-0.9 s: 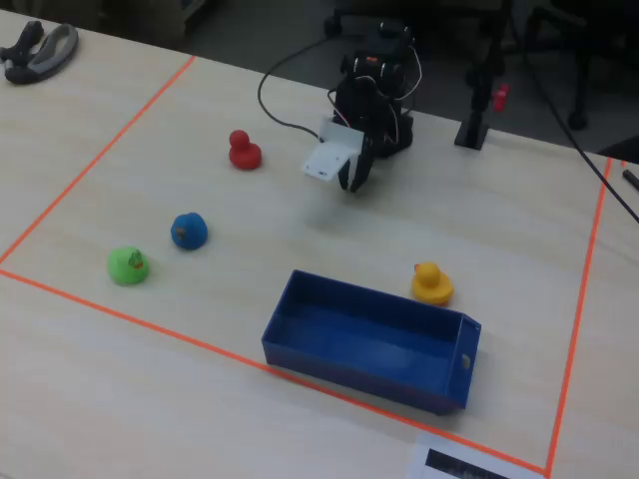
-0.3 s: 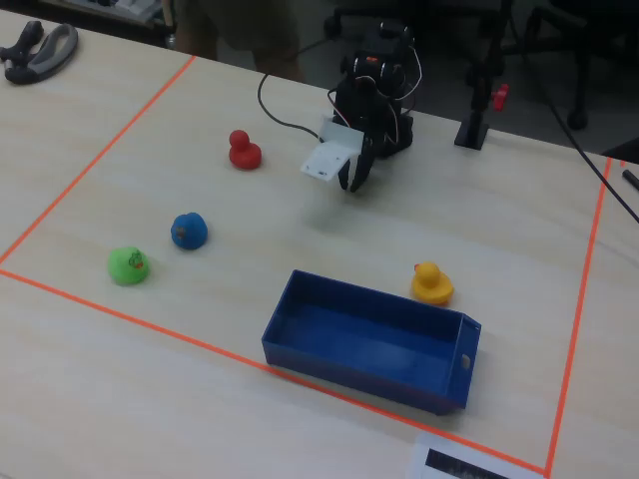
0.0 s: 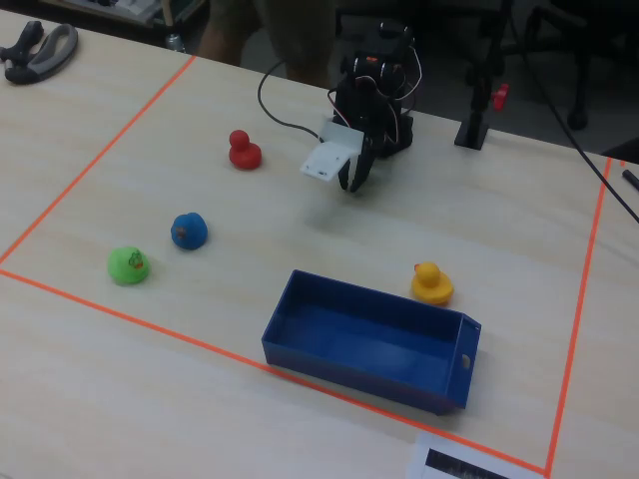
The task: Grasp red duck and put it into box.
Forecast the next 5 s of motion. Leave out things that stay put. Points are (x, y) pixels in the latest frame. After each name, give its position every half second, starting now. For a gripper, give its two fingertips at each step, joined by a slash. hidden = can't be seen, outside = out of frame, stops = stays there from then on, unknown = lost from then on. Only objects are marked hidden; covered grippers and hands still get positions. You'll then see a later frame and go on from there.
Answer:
gripper: (347, 191)/(349, 191) (347, 191)/(349, 191) (347, 191)/(349, 191) (347, 191)/(350, 192) (315, 182)/(320, 185) (221, 80)/(232, 100) (218, 84)/(227, 109) (227, 106)/(236, 130) (230, 127)/(238, 151) (224, 139)/(233, 164) (229, 142)/(238, 167)

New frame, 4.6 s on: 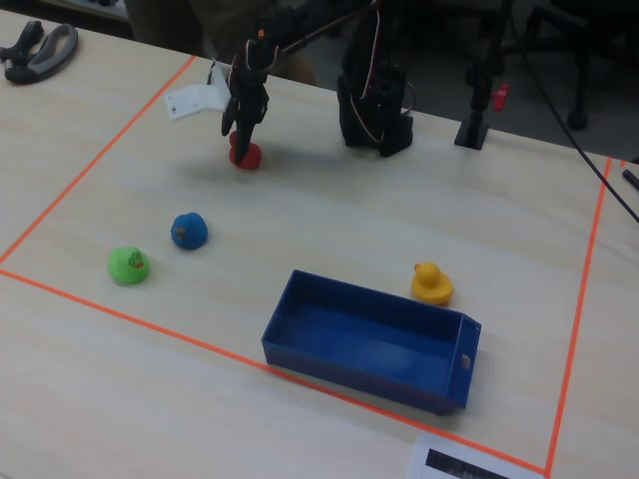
red rubber duck: (245, 151) (244, 150) (244, 149) (229, 136) (293, 134) (370, 186) (373, 285) (374, 328) (378, 341) stops
gripper: (224, 139)/(233, 164) (230, 142)/(239, 167) (242, 147)/(251, 169) (237, 146)/(239, 151) (254, 133)/(257, 137) (366, 192)/(372, 194) (372, 290)/(380, 293) (347, 291)/(377, 306) (289, 120)/(322, 125) (330, 172)/(359, 184) (336, 188)/(350, 196)

